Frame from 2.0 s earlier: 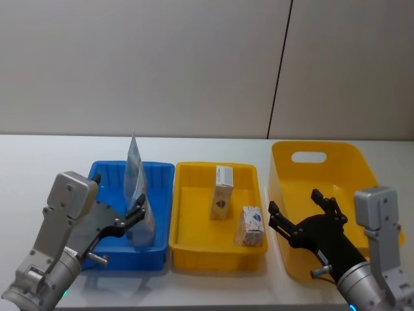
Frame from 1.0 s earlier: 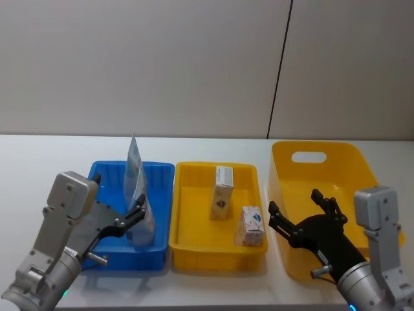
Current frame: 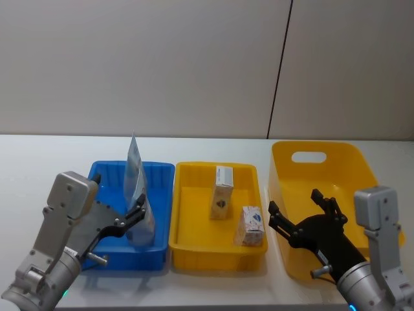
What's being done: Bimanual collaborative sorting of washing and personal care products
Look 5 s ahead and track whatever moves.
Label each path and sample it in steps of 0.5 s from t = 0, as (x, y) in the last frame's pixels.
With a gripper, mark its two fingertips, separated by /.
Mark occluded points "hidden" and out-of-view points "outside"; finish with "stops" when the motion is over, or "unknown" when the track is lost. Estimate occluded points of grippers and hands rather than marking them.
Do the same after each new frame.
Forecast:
light blue and white cleanser tube: (140, 211) (140, 211) (140, 211) (140, 211) (140, 211) (140, 211) (140, 210) (138, 208) (136, 206) (127, 197) (124, 166)
robot's left gripper: (100, 176)/(142, 197) (97, 179)/(140, 200) (102, 195)/(144, 215) (117, 208)/(156, 228) (120, 210)/(157, 228) (120, 205)/(156, 219) (119, 198)/(155, 208) (124, 197)/(151, 203) (129, 197)/(145, 201) (123, 183)/(136, 186) (117, 147)/(128, 150)

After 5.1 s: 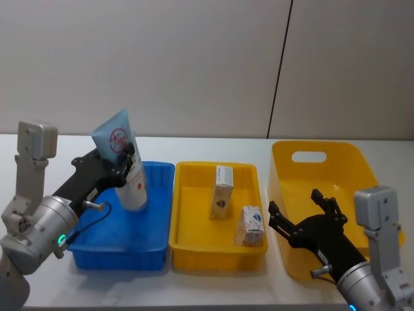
light blue and white cleanser tube: (124, 159) (141, 154) (153, 158) (156, 159) (157, 159) (157, 159) (157, 159) (158, 159) (160, 158) (173, 154) (216, 138)
robot's left gripper: (119, 143)/(130, 146) (142, 137)/(152, 141) (153, 141)/(163, 145) (157, 142)/(166, 147) (158, 142)/(167, 147) (158, 142)/(167, 147) (158, 142)/(167, 147) (158, 142)/(167, 147) (157, 141)/(170, 148) (150, 137)/(178, 151) (148, 136)/(179, 153)
robot's right gripper: (271, 203)/(313, 190) (271, 203)/(313, 190) (255, 205)/(295, 189) (211, 206)/(250, 185) (169, 207)/(207, 181) (151, 196)/(190, 170) (139, 190)/(176, 165) (143, 182)/(162, 168) (146, 179)/(158, 170) (164, 170)/(173, 164) (210, 150)/(218, 147)

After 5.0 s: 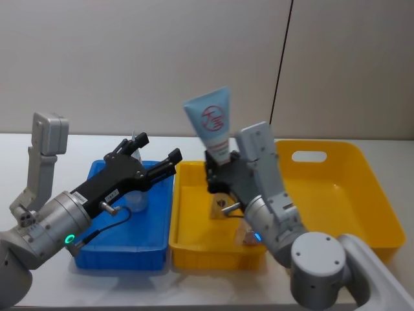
light blue and white cleanser tube: (216, 138) (279, 130) (346, 139) (380, 156) (382, 169) (352, 192) (307, 209) (294, 207) stops
robot's left gripper: (148, 136)/(179, 153) (148, 136)/(179, 153) (148, 136)/(179, 153) (148, 136)/(179, 153) (148, 136)/(179, 153) (148, 136)/(179, 153) (148, 136)/(179, 153) (148, 136)/(179, 153) (143, 145)/(176, 162) (128, 161)/(165, 180) (111, 172)/(151, 193)
robot's right gripper: (210, 150)/(218, 147) (271, 139)/(280, 137) (338, 150)/(347, 148) (370, 168)/(379, 167) (371, 173)/(391, 172) (362, 175)/(403, 173) (361, 176)/(406, 174) (360, 157)/(405, 159) (359, 139)/(403, 144) (325, 156)/(369, 155) (279, 194)/(321, 184)

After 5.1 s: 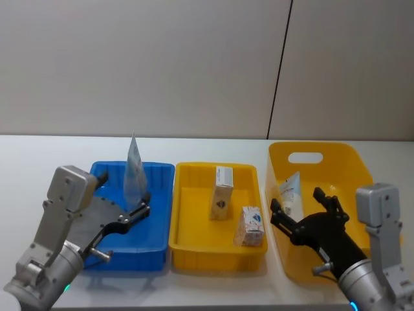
robot's right gripper: (274, 200)/(316, 188) (271, 203)/(313, 190) (271, 203)/(313, 190) (264, 209)/(304, 195) (245, 218)/(283, 203) (233, 224)/(272, 210) (229, 227)/(267, 214) (229, 229)/(268, 217) (232, 230)/(271, 219) (234, 230)/(271, 220) (242, 228)/(262, 222)

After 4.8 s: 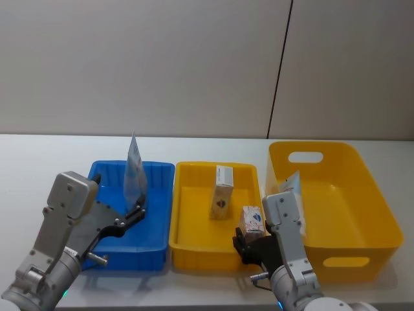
pink patterned soap box: (250, 227) (246, 221) (243, 206) (252, 156) (294, 120) (319, 140) (344, 159) (358, 178) (357, 205) (358, 228) (359, 228)
robot's right gripper: (238, 229)/(266, 221) (246, 227)/(259, 223) (241, 201)/(254, 198) (253, 146)/(267, 145) (307, 105)/(321, 107) (361, 111)/(376, 113) (370, 142)/(385, 142) (356, 173)/(371, 171) (348, 183)/(372, 179) (338, 187)/(381, 180) (339, 164)/(383, 160)

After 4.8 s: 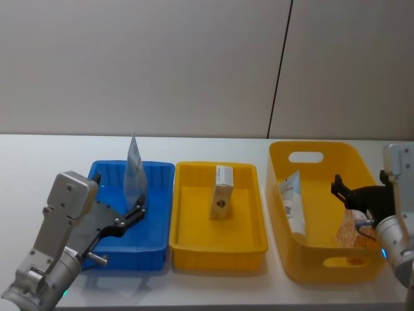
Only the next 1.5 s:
robot's right gripper: (338, 176)/(381, 171) (344, 143)/(389, 143) (339, 139)/(383, 138) (292, 179)/(334, 170)

